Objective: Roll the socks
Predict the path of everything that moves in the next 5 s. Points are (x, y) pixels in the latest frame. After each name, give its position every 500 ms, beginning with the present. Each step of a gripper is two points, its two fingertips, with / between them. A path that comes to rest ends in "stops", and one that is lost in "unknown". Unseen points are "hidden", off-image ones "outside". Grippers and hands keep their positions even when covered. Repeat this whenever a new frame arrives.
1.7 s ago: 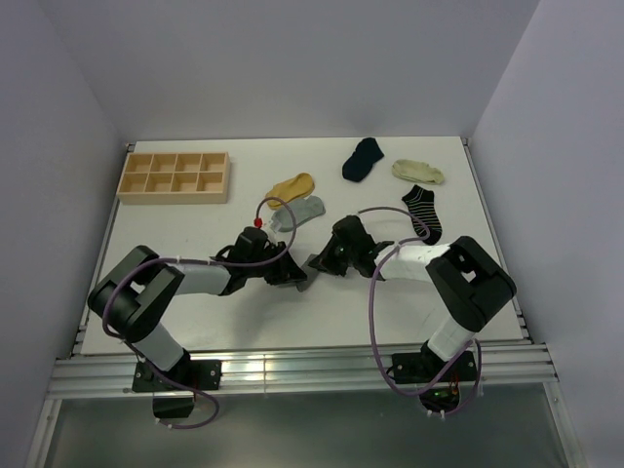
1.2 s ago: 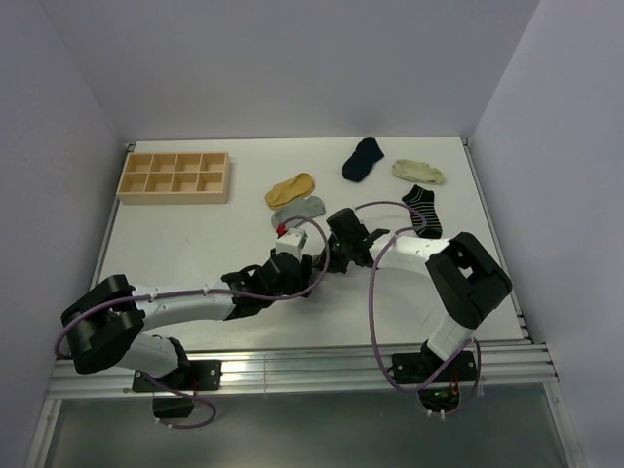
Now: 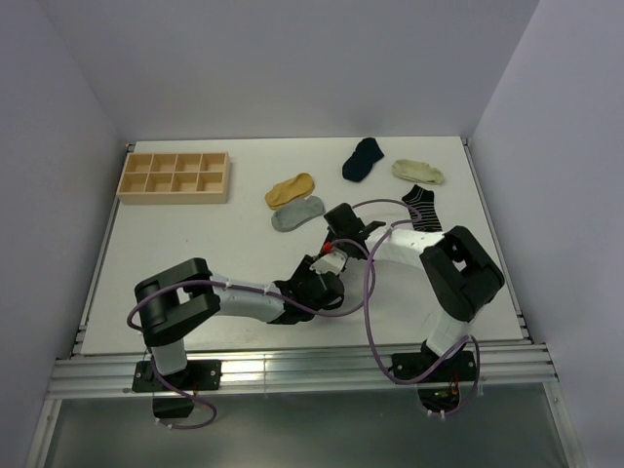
robot's left gripper: (303, 273)/(318, 281) (309, 277)/(311, 278) (305, 274)/(306, 274) (285, 266)/(286, 266) (252, 220)/(254, 220) (155, 163)/(156, 162) (129, 173)/(131, 172) (132, 179)/(133, 178) (138, 188)/(139, 187) (139, 190)/(140, 190) (142, 193)/(143, 192)
robot's right gripper: (313, 268)/(314, 269) (313, 267)/(315, 268) (312, 255)/(328, 265) (360, 226)/(381, 240) (391, 233)/(420, 244) (380, 226)/(408, 237) (373, 214)/(398, 228) stops

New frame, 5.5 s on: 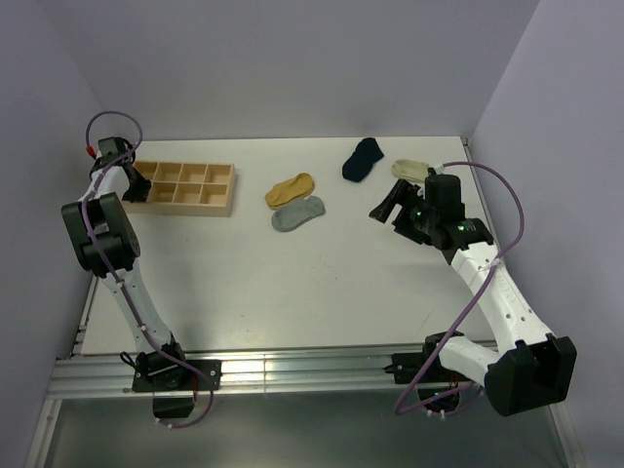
robot's right gripper: (372, 214)/(395, 228) (372, 214)/(395, 228) (372, 214)/(395, 228) (372, 215)/(396, 229) (373, 216)/(396, 229) (373, 216)/(396, 229) (374, 216)/(397, 229) (373, 217)/(395, 230) (373, 218)/(395, 231) (375, 222)/(396, 235) (377, 226)/(398, 240)

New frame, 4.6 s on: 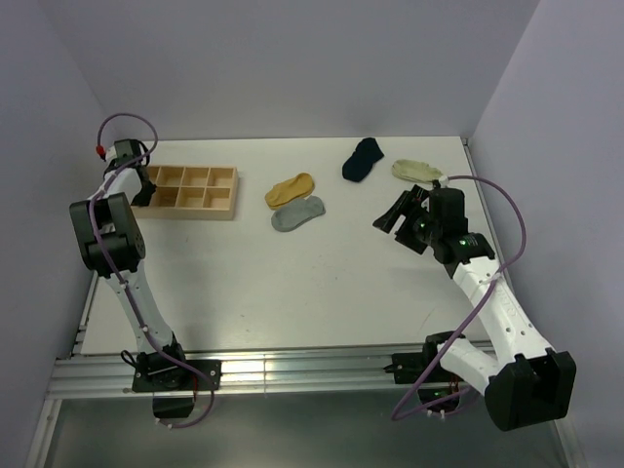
light grey sock: (297, 213) (297, 213) (297, 213) (297, 213) (297, 217) (294, 239) (292, 249) (290, 260) (290, 265) (300, 269) (300, 269)
robot's left gripper: (138, 202)/(144, 198) (130, 199)/(140, 191) (145, 158)/(165, 146) (258, 195)/(277, 193) (297, 210)/(313, 211) (292, 248)/(308, 254) (277, 242)/(293, 244) (261, 259)/(274, 258) (267, 251)/(280, 251) (277, 218)/(294, 221) (311, 252)/(330, 259)
robot's right gripper: (375, 223)/(396, 236) (379, 227)/(401, 240) (384, 229)/(407, 237) (383, 249)/(406, 256) (383, 250)/(405, 257) (379, 251)/(400, 260) (358, 254)/(377, 260) (317, 257)/(331, 259) (308, 271)/(314, 271) (321, 267)/(329, 268) (364, 259)/(381, 266)

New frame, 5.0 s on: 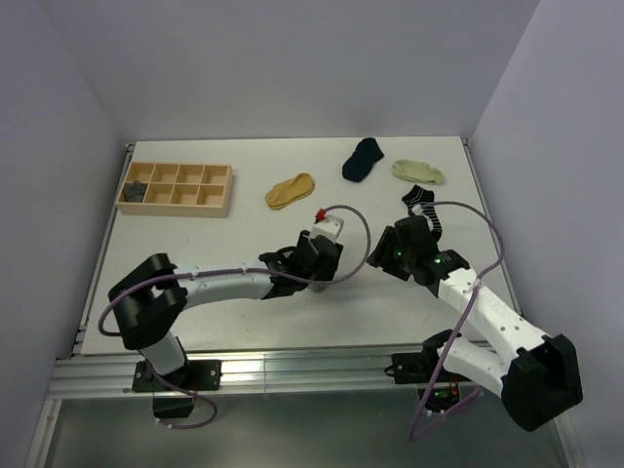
light grey sock: (300, 269) (300, 269) (300, 268) (301, 268) (299, 268) (293, 267) stops
robot's left gripper: (313, 256)/(331, 263) (326, 275)/(340, 283) (320, 280)/(332, 288) (327, 285)/(327, 285) (322, 280)/(322, 280) (316, 270)/(316, 270) (309, 268)/(309, 268) (309, 268)/(309, 268) (307, 269)/(307, 269) (308, 269)/(308, 269) (308, 271)/(312, 271)
robot's right gripper: (368, 260)/(385, 267) (385, 266)/(401, 276) (385, 270)/(401, 280) (384, 270)/(400, 280) (378, 268)/(391, 275) (357, 267)/(368, 272) (324, 255)/(332, 259) (308, 260)/(320, 266) (305, 261)/(317, 269) (304, 261)/(314, 268) (310, 265)/(310, 265)

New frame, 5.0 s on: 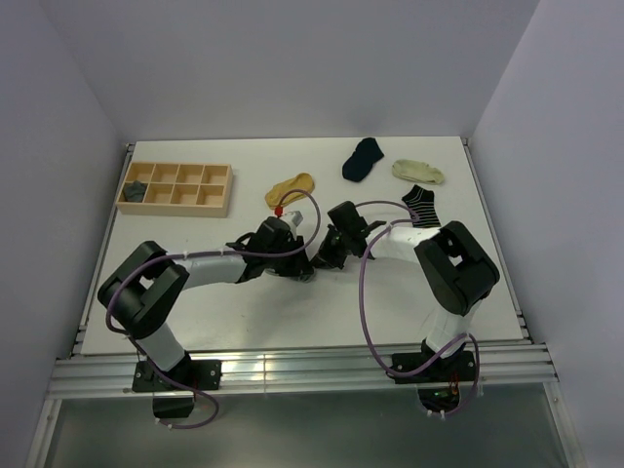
robot's left gripper: (307, 271)/(313, 271) (311, 268)/(322, 272) (310, 270)/(321, 275) (310, 277)/(320, 283) (305, 275)/(314, 280) (310, 280)/(310, 280) (306, 277)/(306, 277) (304, 276)/(304, 276) stops

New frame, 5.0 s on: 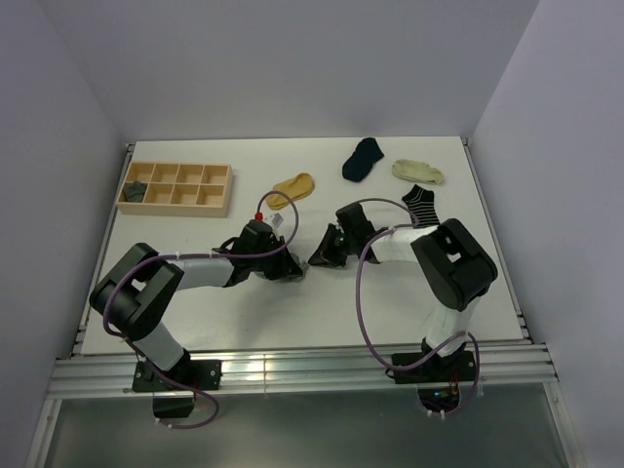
light grey sock: (284, 267) (286, 268) (281, 268) (277, 267) (276, 266) (275, 265) stops
robot's left gripper: (302, 272)/(302, 272) (299, 276)/(299, 276) (296, 276)/(296, 276) (296, 275)/(296, 275) (296, 275)/(296, 275) (288, 275)/(295, 272) (298, 270)/(308, 272) (290, 271)/(300, 275) (289, 273)/(298, 278) (295, 275)/(295, 275) (292, 270)/(292, 270)
robot's right gripper: (310, 261)/(311, 262) (314, 255)/(317, 257) (303, 272)/(306, 273) (297, 268)/(299, 269) (295, 267)/(296, 267) (295, 266)/(295, 266) (295, 266)/(295, 266) (295, 267)/(295, 267) (294, 267)/(294, 267) (295, 267)/(295, 267) (299, 257)/(305, 260)

